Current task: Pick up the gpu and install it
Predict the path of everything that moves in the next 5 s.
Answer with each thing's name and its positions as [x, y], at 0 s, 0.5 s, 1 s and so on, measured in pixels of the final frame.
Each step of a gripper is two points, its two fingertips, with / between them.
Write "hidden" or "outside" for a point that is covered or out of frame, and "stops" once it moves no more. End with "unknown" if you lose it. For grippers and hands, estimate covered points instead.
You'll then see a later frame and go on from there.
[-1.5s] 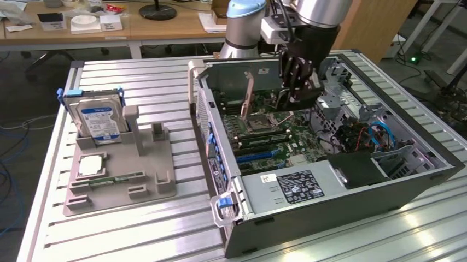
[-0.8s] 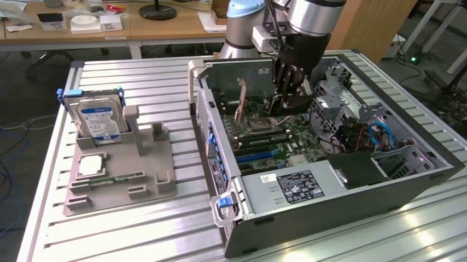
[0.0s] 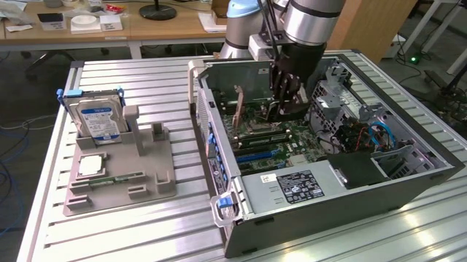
graphics card with metal bracket: [271, 111] [270, 115] [268, 120] [267, 124] [267, 126] [266, 129] [265, 131] [264, 133] [262, 135] [261, 137] [259, 139]
gripper: [275, 114]/[278, 120] [274, 118]/[277, 124] [272, 122]/[275, 128] [270, 126]/[273, 132] [271, 132]/[274, 138] [271, 132]/[274, 138] [270, 133]/[273, 139] [268, 134]/[271, 140] [266, 136]/[269, 143] [265, 138]/[268, 144] [263, 140]/[266, 146]

